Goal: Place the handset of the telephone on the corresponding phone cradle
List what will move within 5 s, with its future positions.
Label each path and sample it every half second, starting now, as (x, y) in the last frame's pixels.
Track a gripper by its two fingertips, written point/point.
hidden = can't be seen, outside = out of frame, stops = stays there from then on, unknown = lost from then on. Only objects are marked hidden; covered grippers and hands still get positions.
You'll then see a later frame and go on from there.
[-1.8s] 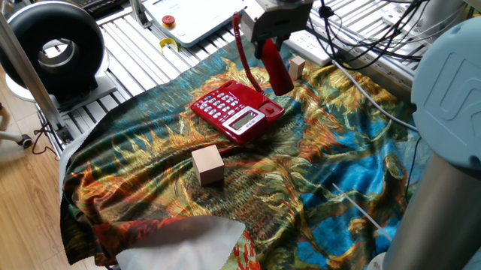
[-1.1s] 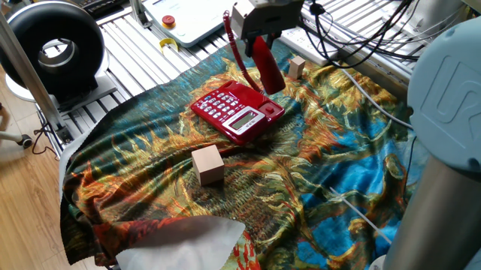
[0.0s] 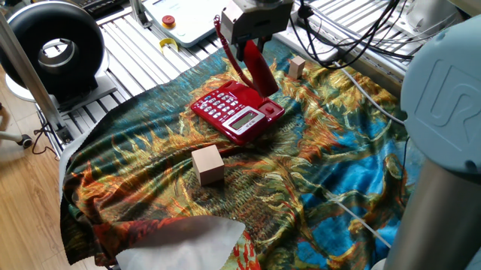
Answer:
red telephone handset: (256, 65) (256, 66) (254, 69) (253, 73) (253, 76) (255, 83) (252, 86) (247, 89) (239, 92) stops
gripper: (248, 55)/(251, 54) (248, 57)/(250, 56) (246, 60)/(249, 60) (245, 64)/(247, 63) (246, 68)/(249, 67) (247, 73)/(249, 72) (242, 77)/(244, 76) (237, 78)/(239, 77) stops

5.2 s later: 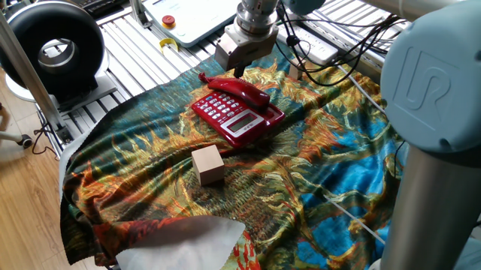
gripper: (237, 75)/(239, 74) (234, 75)/(236, 75) (223, 76)/(236, 71) (219, 77)/(238, 70) (220, 81)/(239, 72) (224, 82)/(236, 76) (225, 83)/(237, 77) (233, 80)/(235, 79) (224, 82)/(236, 76) (218, 86)/(241, 73) (222, 89)/(244, 75)

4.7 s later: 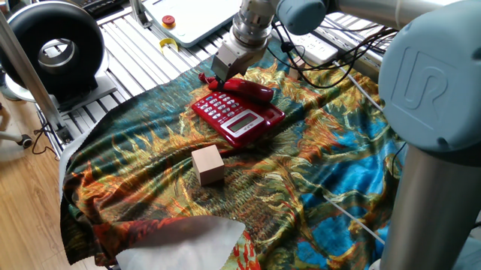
gripper: (219, 86)/(241, 73) (224, 90)/(247, 76) (231, 88)/(249, 77) (232, 89)/(249, 78) (240, 86)/(246, 82) (244, 84)/(246, 83) (243, 82)/(245, 81) stops

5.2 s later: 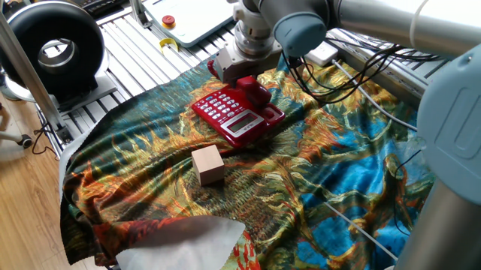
red telephone handset: (243, 84) (244, 85) (245, 86) (245, 87) (245, 88) (245, 88) (246, 88) (249, 91) (250, 94) stops
gripper: (243, 82)/(245, 81) (243, 83)/(246, 83) (244, 84)/(247, 83) (245, 86)/(247, 85) (244, 86)/(247, 86) (245, 86)/(247, 85) (246, 86)/(248, 85) (248, 90)/(251, 89) (249, 94)/(251, 93) stops

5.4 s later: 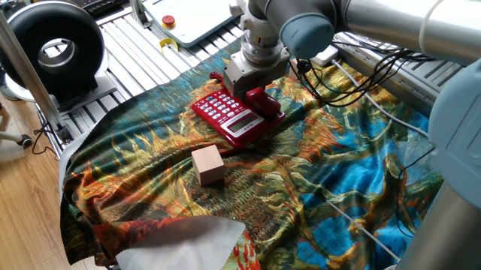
gripper: (251, 95)/(254, 94) (245, 96)/(252, 93) (246, 95)/(253, 92) (239, 98)/(260, 89) (235, 98)/(263, 86) (238, 96)/(265, 84) (239, 95)/(265, 83) (241, 93)/(261, 85) (241, 93)/(262, 85) (249, 91)/(251, 90) (249, 91)/(252, 91)

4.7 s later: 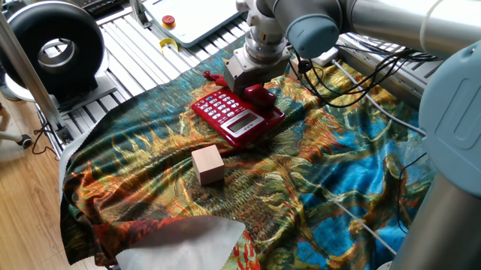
gripper: (249, 91)/(251, 91) (250, 91)/(252, 90) (250, 91)/(252, 90) (249, 93)/(251, 92) (249, 94)/(252, 94) (250, 95)/(253, 94) (251, 96)/(254, 96) (254, 97)/(256, 97) (240, 101)/(262, 95) stops

